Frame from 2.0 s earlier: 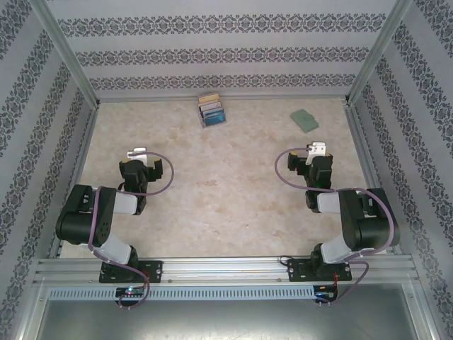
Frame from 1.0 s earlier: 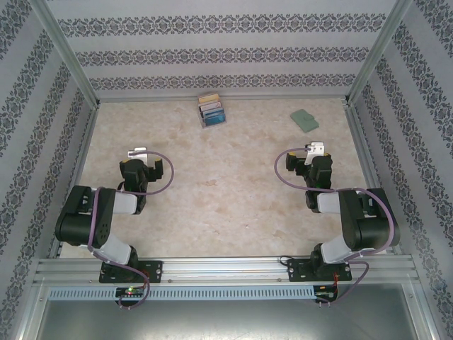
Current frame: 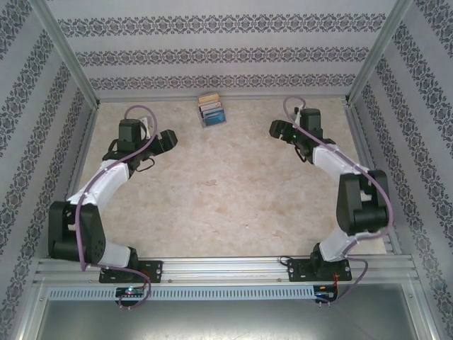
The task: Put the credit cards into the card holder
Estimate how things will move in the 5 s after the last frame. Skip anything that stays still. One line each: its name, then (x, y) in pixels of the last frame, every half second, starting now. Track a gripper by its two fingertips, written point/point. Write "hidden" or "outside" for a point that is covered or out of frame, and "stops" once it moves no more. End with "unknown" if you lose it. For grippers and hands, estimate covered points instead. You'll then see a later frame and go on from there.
green card holder wallet: hidden (304, 120) (304, 120) hidden (282, 149) (257, 172) (228, 212) stops
robot's left gripper: (156, 144)/(174, 137) (178, 145)/(194, 140) (172, 150)/(189, 146) (166, 154)/(183, 150) (161, 159)/(179, 155) (158, 167)/(177, 164) (164, 166)/(181, 162) (189, 131)/(194, 128) (195, 122)/(202, 120) (197, 117)/(203, 115) (194, 117)/(200, 115)
robot's right gripper: (275, 127)/(294, 132) (292, 112)/(309, 115) (295, 126)/(308, 123) (305, 132)/(309, 129) (296, 136)/(297, 136) (245, 188)/(250, 188) (223, 177)/(232, 178) (254, 161)/(265, 164) (264, 164)/(277, 167) (265, 177)/(277, 179) (259, 172)/(271, 173)

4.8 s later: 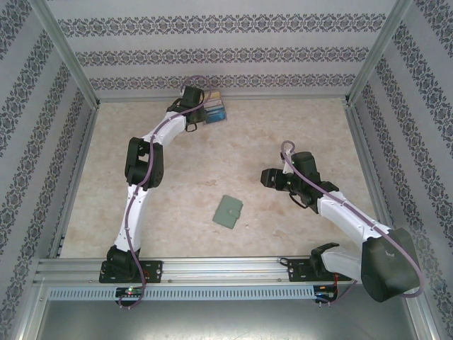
clear stand with cards: (213, 108) (213, 108) (214, 107) (213, 108) (206, 122) hidden (234, 149) stops
orange credit card: (210, 97) (210, 97) (211, 96) (210, 97) (204, 110) hidden (224, 145) (224, 145) (224, 145) hidden hidden
robot's left gripper: (196, 116)/(200, 115) (194, 117)/(201, 115) (196, 115)/(203, 113) (199, 114)/(201, 114) (194, 125)/(194, 125) (221, 157)/(227, 154) (223, 143)/(237, 138) (210, 143)/(225, 138) (218, 149)/(228, 146) (221, 158)/(228, 156) (221, 170)/(231, 169)
robot's right gripper: (262, 175)/(274, 177) (258, 169)/(269, 169) (260, 171)/(271, 171) (261, 161)/(272, 161) (262, 162)/(273, 163) (262, 163)/(273, 167) (262, 159)/(274, 164) (245, 142)/(256, 148) (251, 143)/(263, 148) (255, 142)/(267, 148) (256, 142)/(267, 147)

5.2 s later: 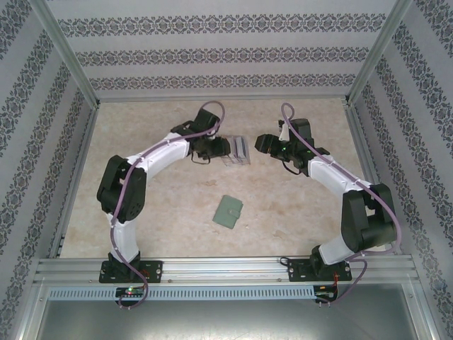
green card holder wallet: (228, 212) (228, 212) (228, 212) (228, 212) (228, 212) (228, 212) (229, 211) (231, 211) (234, 203) stops
clear stand with cards: (235, 150) (235, 156) (234, 162) (240, 169) stops
orange credit card: hidden hidden (225, 161) (231, 166) hidden (233, 168) stops
robot's left gripper: (217, 154)/(227, 152) (218, 148)/(226, 146) (220, 152)/(222, 151) (226, 166)/(235, 163) (192, 158)/(202, 153) (180, 176)/(192, 173) (209, 213)/(219, 212) (221, 216)/(221, 216) (225, 207)/(225, 207) stops
robot's right gripper: (257, 143)/(268, 148) (258, 144)/(269, 149) (256, 145)/(267, 149) (247, 159)/(259, 161) (236, 167)/(250, 166) (243, 179)/(257, 176) (250, 212)/(260, 213) (249, 205)/(259, 207) (237, 204)/(249, 205) (234, 200)/(245, 202) (232, 202)/(239, 202)

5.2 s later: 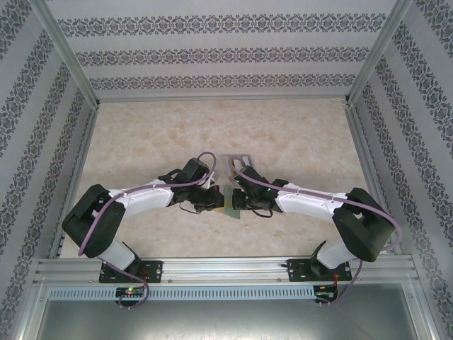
green card holder wallet: (232, 202) (228, 202) (223, 204) (220, 204) stops
robot's left gripper: (225, 206)/(225, 206) (215, 210)/(226, 207) (205, 210)/(217, 205) (203, 205)/(213, 198) (201, 207)/(208, 203) (198, 204)/(210, 198) (202, 204)/(209, 200) (205, 202)/(205, 202) (205, 206)/(205, 206) stops
robot's right gripper: (236, 201)/(237, 202) (239, 198)/(240, 198) (230, 195)/(230, 195) (225, 196)/(225, 196) (227, 197)/(228, 197) (227, 194)/(228, 194) (227, 194)/(227, 194) (239, 209)/(249, 208) (237, 207)/(244, 209) (232, 205)/(239, 207) (230, 203)/(240, 204)

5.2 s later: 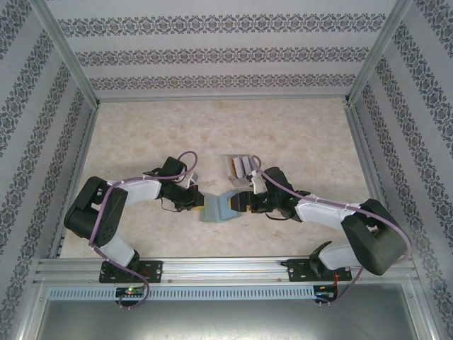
clear stand with cards: (242, 170) (242, 170) (242, 170) (242, 170) (242, 170) (242, 170) (242, 170) (242, 170) (242, 170) (247, 169) (254, 168)
orange credit card: (233, 168) (233, 168) (233, 168) (233, 168) (233, 168) (233, 168) (233, 168) (233, 168) (233, 168) (239, 167) (246, 166)
robot's left gripper: (204, 206)/(205, 206) (198, 205)/(209, 201) (200, 201)/(211, 196) (203, 199)/(214, 195) (206, 203)/(209, 202) stops
robot's right gripper: (229, 205)/(239, 206) (235, 207)/(246, 207) (235, 205)/(246, 204) (234, 187)/(246, 185) (231, 178)/(246, 175) (226, 165)/(245, 158) (231, 164)/(249, 157) (237, 158)/(254, 154) (234, 168)/(251, 163) (242, 164)/(260, 159) (250, 159)/(264, 154)

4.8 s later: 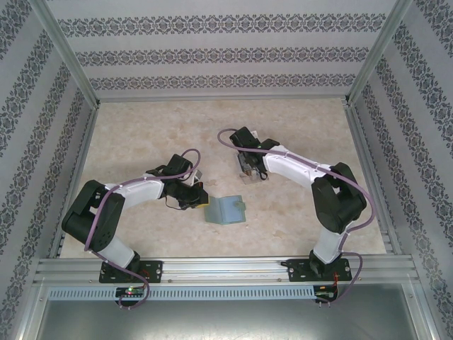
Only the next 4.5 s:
orange credit card: (246, 166) hidden hidden (247, 184) (231, 210) (226, 212) (223, 211) (220, 211) (216, 212) (213, 214)
robot's left gripper: (209, 204)/(209, 204) (209, 204)/(209, 204) (208, 205)/(210, 204) (202, 203)/(213, 200) (202, 206)/(207, 204) (198, 207)/(200, 207) (197, 212)/(197, 212) stops
robot's right gripper: (249, 161)/(264, 156) (254, 159)/(261, 157) (254, 161)/(254, 161) (250, 180)/(250, 180) (235, 205)/(235, 206) (229, 208)/(230, 209) (227, 208)/(227, 208) (222, 207)/(223, 207) (223, 208)/(223, 208) (214, 211)/(217, 212)

